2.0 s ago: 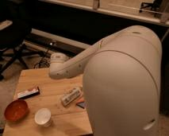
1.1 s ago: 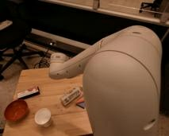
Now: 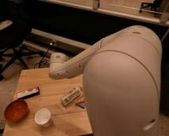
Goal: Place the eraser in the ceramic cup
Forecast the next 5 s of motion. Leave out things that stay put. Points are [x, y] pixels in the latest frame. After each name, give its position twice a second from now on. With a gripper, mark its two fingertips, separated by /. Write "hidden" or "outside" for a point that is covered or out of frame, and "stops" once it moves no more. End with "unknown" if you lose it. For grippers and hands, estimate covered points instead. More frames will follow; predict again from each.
robot's right gripper: [77, 75]/[74, 76] [69, 70]/[67, 71] [49, 70]/[48, 71] [43, 68]/[40, 73] [42, 69]/[39, 74] [34, 76]/[33, 80] [36, 76]/[35, 87] [32, 73]/[32, 89] [28, 80]/[28, 96] [22, 84]/[24, 99] [19, 87]/[21, 101]

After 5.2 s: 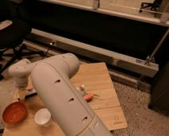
black and white eraser: [29, 93] [27, 94] [25, 91] [25, 84] [27, 83] [22, 82] [21, 82] [22, 82] [23, 83] stops
robot's right gripper: [20, 86]/[22, 100] [24, 90]/[24, 98] [21, 92]/[22, 93] [20, 75]/[20, 76] [23, 86]/[22, 87] [21, 82]/[21, 83] [20, 82]/[20, 83] [21, 82]/[21, 83] [21, 82]/[21, 83] [21, 82]/[21, 83] [23, 83]/[23, 84]

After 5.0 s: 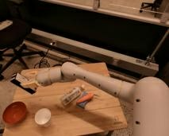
black and white eraser: [24, 83] [23, 81] [23, 81] [26, 89] [28, 98] [25, 102] [23, 106] [25, 109] [29, 110] [32, 110] [33, 110]
robot's right gripper: [23, 83]/[23, 84] [29, 82]/[29, 83] [19, 78]/[19, 79] [15, 84]/[15, 85] [24, 97]/[24, 98] [26, 102]/[26, 103] [21, 106]/[21, 107] [24, 110]/[24, 111] [28, 110]/[28, 111] [31, 109]/[31, 111] [32, 109]/[32, 110]

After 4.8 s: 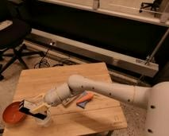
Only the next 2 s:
black and white eraser: [33, 110] [34, 110] [34, 112] [34, 113] [37, 118]
white ceramic cup: [43, 117] [43, 117] [43, 117] [43, 117] [40, 119]
robot's right gripper: [32, 109]/[32, 110] [33, 109]/[33, 110] [33, 109]/[33, 114] [32, 105]/[34, 121] [33, 102]/[36, 121]

